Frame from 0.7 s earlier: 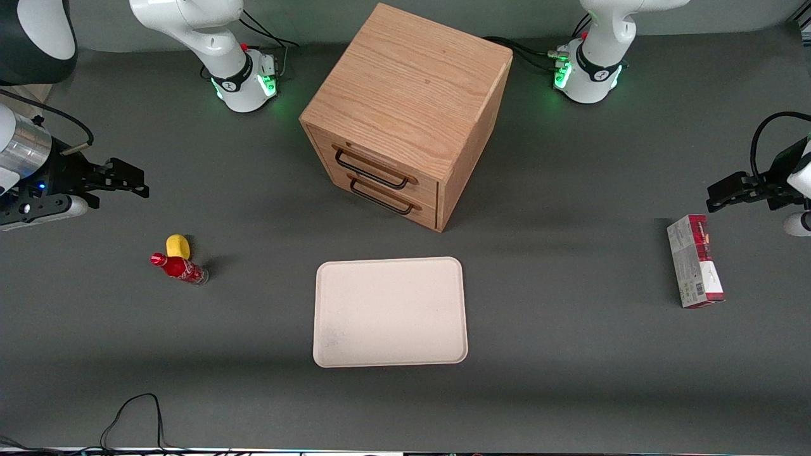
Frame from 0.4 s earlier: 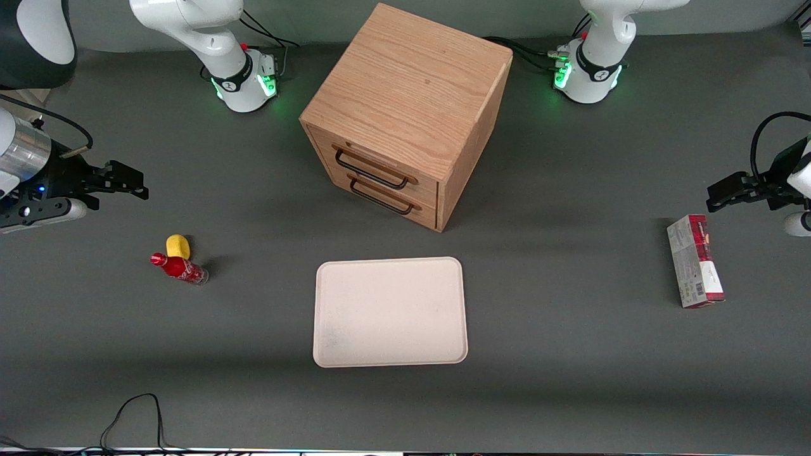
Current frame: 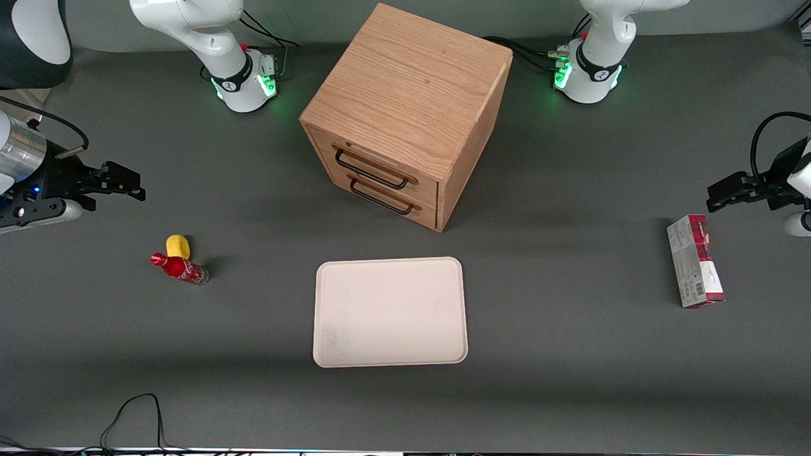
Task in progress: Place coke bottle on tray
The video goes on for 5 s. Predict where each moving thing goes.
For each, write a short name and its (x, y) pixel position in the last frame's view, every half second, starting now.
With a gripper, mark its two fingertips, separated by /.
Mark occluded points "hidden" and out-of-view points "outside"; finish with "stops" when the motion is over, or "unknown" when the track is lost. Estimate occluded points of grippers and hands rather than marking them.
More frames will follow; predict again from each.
red coke bottle: (181, 269) (181, 269) (181, 269) (181, 269) (181, 269) (181, 269) (181, 269) (184, 269) (183, 267) (150, 238) (145, 227)
gripper: (98, 206)/(143, 197) (61, 210)/(109, 203) (31, 227)/(80, 218) (61, 234)/(106, 225) (123, 261)/(160, 254) (139, 263)/(174, 257) (149, 265)/(174, 261) (164, 266)/(176, 264) (160, 265)/(172, 263) (110, 234)/(124, 233) (101, 227)/(117, 227)

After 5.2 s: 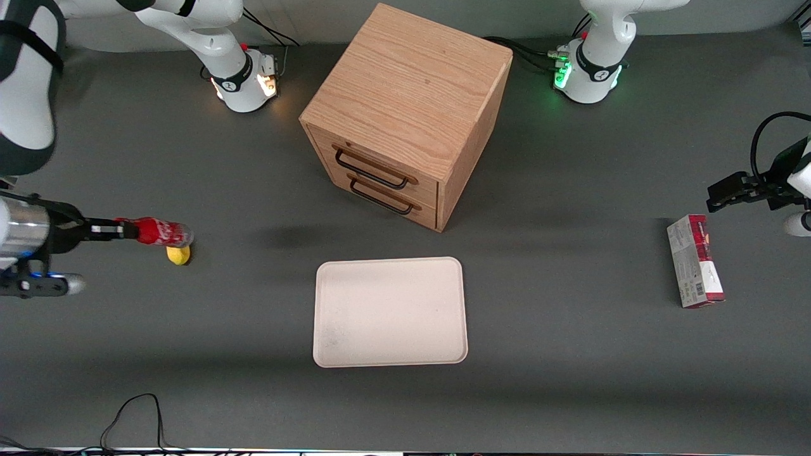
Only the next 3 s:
red coke bottle: (156, 232) (265, 283) (322, 322) (326, 329) stops
gripper: (121, 232)/(137, 232) (245, 281)/(259, 284) (304, 320)/(315, 325) (307, 324)/(318, 329) (299, 320)/(332, 334) (250, 293)/(289, 302) (131, 206)/(175, 205)

